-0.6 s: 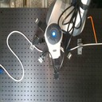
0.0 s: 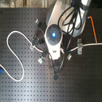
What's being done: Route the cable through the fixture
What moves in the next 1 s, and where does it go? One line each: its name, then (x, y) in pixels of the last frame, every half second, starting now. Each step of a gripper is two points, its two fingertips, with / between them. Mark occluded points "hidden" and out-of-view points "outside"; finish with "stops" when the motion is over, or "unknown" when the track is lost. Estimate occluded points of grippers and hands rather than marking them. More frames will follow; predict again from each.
robot's right gripper: (53, 42)/(53, 41) (51, 43)/(51, 42) (50, 45)/(50, 44)

